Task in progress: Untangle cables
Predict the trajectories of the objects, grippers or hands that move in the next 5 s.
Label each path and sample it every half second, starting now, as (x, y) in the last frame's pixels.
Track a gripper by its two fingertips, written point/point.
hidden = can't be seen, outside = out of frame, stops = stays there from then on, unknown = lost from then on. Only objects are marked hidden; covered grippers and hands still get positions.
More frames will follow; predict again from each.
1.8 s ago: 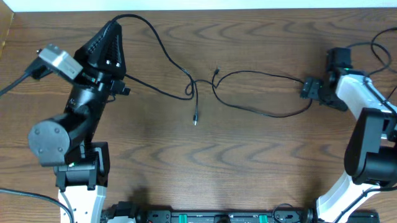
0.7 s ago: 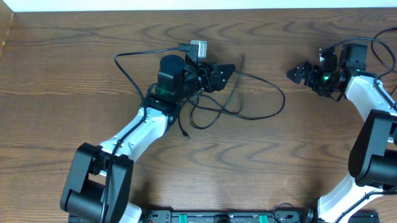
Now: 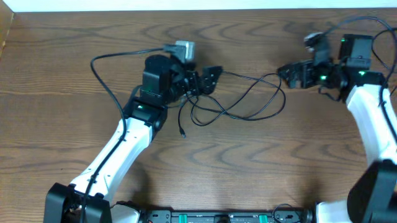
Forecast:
black USB cable: (231, 102) (228, 102) (226, 103) (224, 104) (226, 83) (272, 67) (297, 59) (297, 59) (303, 54) (327, 53) (352, 62)
robot's left gripper: (192, 66)/(217, 68) (149, 91)/(177, 85) (136, 102)/(165, 99) stops
robot's right gripper: (275, 72)/(299, 64) (243, 104)/(255, 79) (224, 124)/(229, 103) (220, 121)/(222, 113) (228, 95)/(233, 86) (288, 75)/(288, 75) (289, 75)/(289, 75) (289, 75)/(289, 75) (291, 64)/(291, 64) (319, 59)/(319, 59) (338, 65)/(338, 65)

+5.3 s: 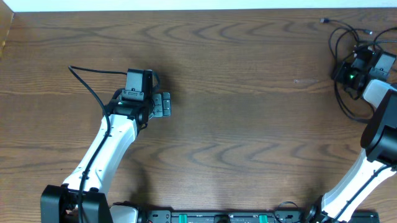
black USB cable: (352, 64) (332, 65) (337, 69) stops
robot's left gripper: (135, 104)/(164, 101) (135, 104)/(164, 101) (135, 104)/(164, 101) (134, 103)/(164, 101) (134, 103)/(164, 101) (134, 103)/(164, 101) (134, 103)/(164, 101) (133, 103)/(162, 101) (134, 106)/(163, 104) (134, 93)/(164, 90) (130, 91)/(160, 90)
robot's right gripper: (336, 69)/(336, 69) (313, 67)/(313, 67) (329, 70)/(347, 75) (333, 57)/(365, 60) (341, 73)/(377, 78) stops

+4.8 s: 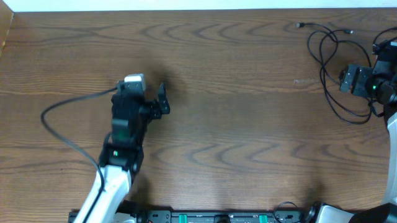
robot's left gripper: (131, 86)/(162, 83) (127, 104)/(158, 104) (123, 114)/(154, 114) (119, 125)/(150, 123) (123, 126)/(154, 126) stops
robot's right gripper: (342, 73)/(377, 78) (342, 73)/(378, 79) (342, 73)/(378, 79) (342, 74)/(378, 79) (342, 74)/(378, 79) (342, 74)/(378, 79) (342, 74)/(378, 79) (342, 74)/(378, 79) (340, 78)/(375, 83) (321, 96)/(355, 98) (301, 108)/(338, 99)

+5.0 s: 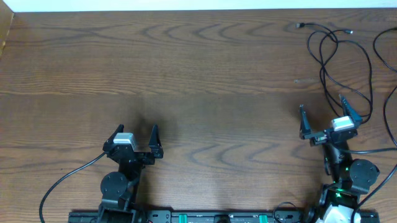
robot's right gripper: (301, 108)/(338, 99) (300, 116)/(335, 109) (297, 129)/(331, 124) (290, 129)/(324, 124) (296, 125)/(333, 122) stops

